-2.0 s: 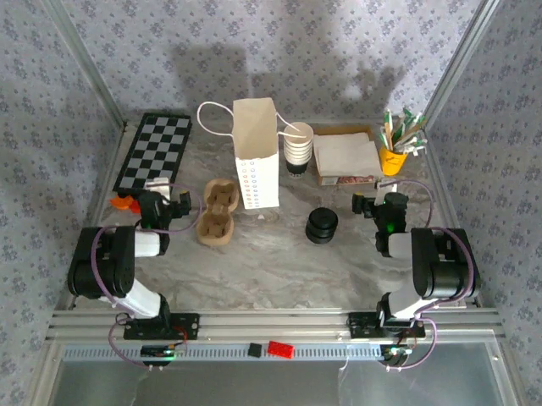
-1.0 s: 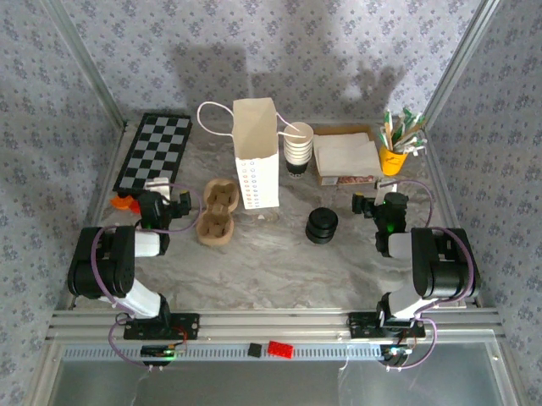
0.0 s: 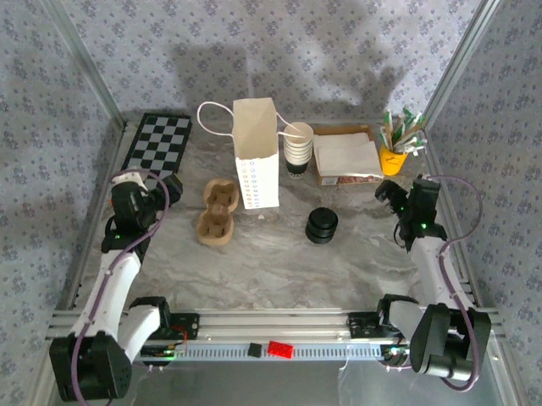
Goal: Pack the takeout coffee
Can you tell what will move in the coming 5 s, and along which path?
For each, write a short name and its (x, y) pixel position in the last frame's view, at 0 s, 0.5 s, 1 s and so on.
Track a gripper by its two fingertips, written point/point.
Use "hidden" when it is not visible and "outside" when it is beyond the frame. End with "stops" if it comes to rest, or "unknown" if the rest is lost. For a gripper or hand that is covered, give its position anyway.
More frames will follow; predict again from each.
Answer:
black paper coffee cup: (297, 142) (297, 142) (297, 142) (297, 142) (299, 135) (302, 129) (304, 122) (326, 153) (348, 183) (365, 213) (355, 222)
robot's left gripper: (146, 192)/(172, 178) (188, 213)/(215, 207) (198, 205)/(228, 205) (196, 203)/(226, 203) (195, 203)/(226, 203) (195, 201)/(226, 201) (194, 200)/(225, 199) (194, 196)/(225, 195) (205, 201)/(234, 201) (220, 216)/(249, 217) (219, 217)/(248, 217)
robot's right gripper: (385, 187)/(410, 205) (341, 161)/(367, 170) (315, 136)/(331, 142) (307, 133)/(317, 136) (309, 134)/(314, 135) (311, 131)/(312, 131) (321, 116)/(322, 116) (333, 103)/(334, 104) (375, 152)/(377, 153) (382, 209)/(383, 210) (375, 217)/(376, 218)

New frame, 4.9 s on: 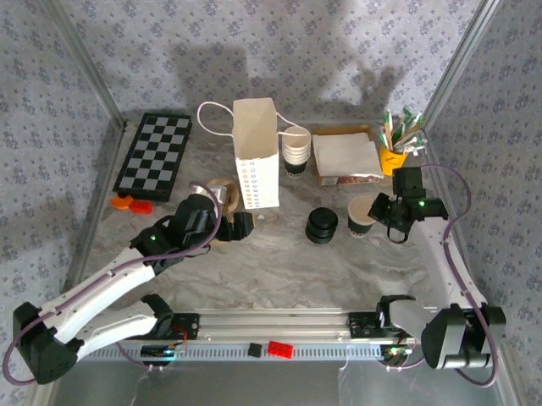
black paper coffee cup: (362, 217) (329, 245) (325, 249) (321, 253) stops
black plastic lid: (323, 219) (323, 219) (323, 219) (323, 219) (323, 219) (323, 219) (323, 219) (325, 216) (329, 210) (328, 221) (323, 243)
robot's left gripper: (220, 216)/(249, 217) (217, 216)/(246, 216) (217, 217)/(246, 217) (220, 215)/(249, 215) (225, 208)/(254, 208) (223, 207)/(253, 207) (223, 207)/(253, 207) (223, 207)/(253, 207) (224, 209)/(254, 208) (239, 217)/(265, 213) (243, 229)/(266, 222)
robot's right gripper: (378, 213)/(379, 214) (345, 238)/(346, 238) (331, 247)/(335, 248) (330, 228)/(347, 233) (316, 212)/(343, 211) (309, 218)/(336, 213) (311, 219)/(334, 214) (312, 217)/(334, 213) (318, 207)/(341, 204) (321, 211)/(346, 208) (313, 241)/(338, 236)

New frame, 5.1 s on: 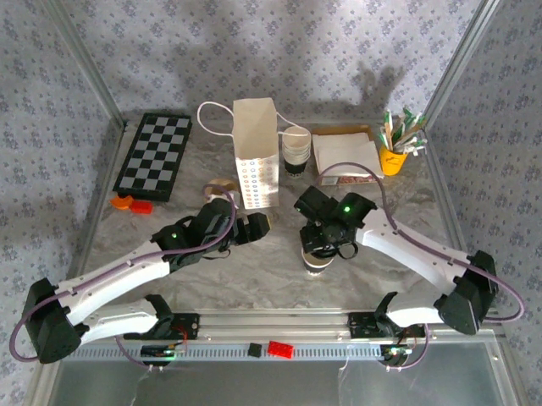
robot's left gripper: (242, 229)/(265, 222) (241, 229)/(264, 222) (243, 230)/(265, 224) (243, 231)/(265, 224) (243, 231)/(265, 224) (243, 231)/(265, 225) (244, 232)/(266, 226) (246, 234)/(267, 228) (278, 233)/(294, 231) (300, 241)/(312, 241) (303, 244)/(309, 245)
robot's right gripper: (311, 243)/(336, 238) (307, 248)/(332, 242) (306, 252)/(331, 246) (308, 249)/(334, 245) (304, 250)/(329, 245) (306, 250)/(331, 245) (304, 252)/(333, 246) (304, 248)/(335, 244) (318, 242)/(341, 245) (326, 246)/(337, 248) (328, 248)/(334, 249)

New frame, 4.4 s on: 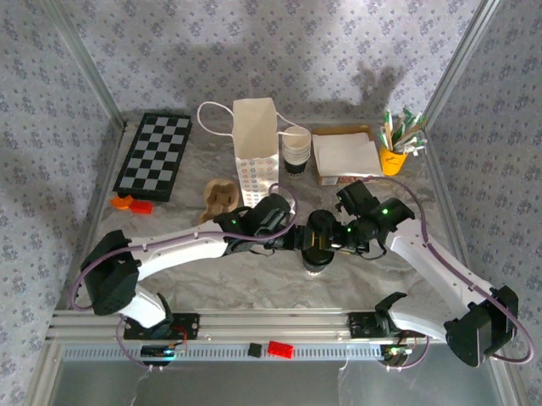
robot's left gripper: (299, 239)/(311, 239) (303, 244)/(310, 245) (302, 244)/(308, 244) (303, 242)/(310, 243) (307, 229)/(315, 231) (296, 228)/(307, 230) (295, 244)/(309, 245) (299, 248)/(310, 248) (301, 246)/(310, 247) (303, 243)/(311, 244) (304, 239)/(312, 240)
robot's right gripper: (324, 246)/(338, 249) (328, 248)/(334, 249) (327, 248)/(333, 249) (326, 248)/(335, 249) (322, 248)/(334, 250) (322, 245)/(334, 248) (324, 237)/(336, 240) stops

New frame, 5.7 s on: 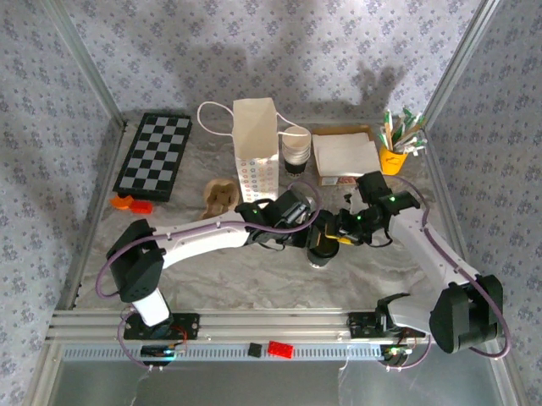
robot's left gripper: (305, 237)/(314, 239) (305, 228)/(314, 230) (295, 231)/(306, 232) (297, 245)/(308, 244) (306, 242)/(315, 242) (305, 242)/(313, 242) (306, 242)/(313, 242) (309, 241)/(316, 241) (311, 240)/(317, 240) (312, 238)/(318, 238) (313, 236)/(322, 237)
robot's right gripper: (328, 235)/(338, 239) (326, 239)/(337, 244) (323, 226)/(337, 230) (318, 228)/(329, 230) (319, 230)/(330, 232) (321, 231)/(330, 233) (320, 231)/(331, 233) (331, 241)/(343, 244) (335, 248)/(341, 250) (333, 250)/(341, 252) (331, 252)/(340, 255)

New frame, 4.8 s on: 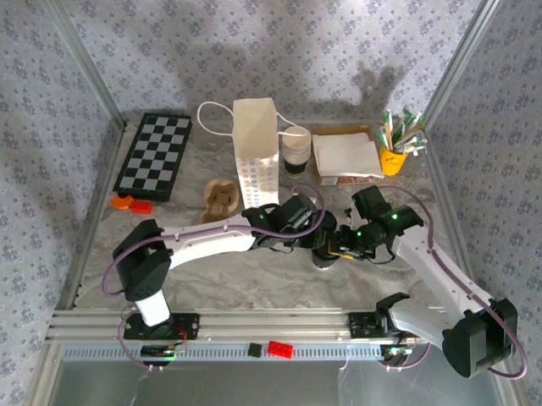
brown cardboard cup carrier: (218, 212) (218, 212) (218, 212) (218, 212) (218, 212) (218, 212) (218, 212) (218, 212) (216, 220) (214, 232) (212, 240)
robot's left gripper: (313, 237)/(320, 238) (308, 236)/(318, 238) (310, 239)/(318, 240) (309, 238)/(318, 239) (310, 231)/(321, 233) (248, 218)/(262, 219) (174, 222)/(189, 215) (189, 226)/(206, 219) (188, 244)/(206, 240) (190, 270)/(209, 264) (177, 245)/(196, 235)
robot's right gripper: (332, 252)/(340, 254) (330, 249)/(341, 253) (329, 254)/(336, 256) (329, 254)/(337, 257) (330, 245)/(342, 248) (316, 226)/(335, 227) (268, 228)/(292, 223) (268, 222)/(294, 219) (269, 221)/(295, 218) (272, 228)/(297, 224) (255, 230)/(279, 223)

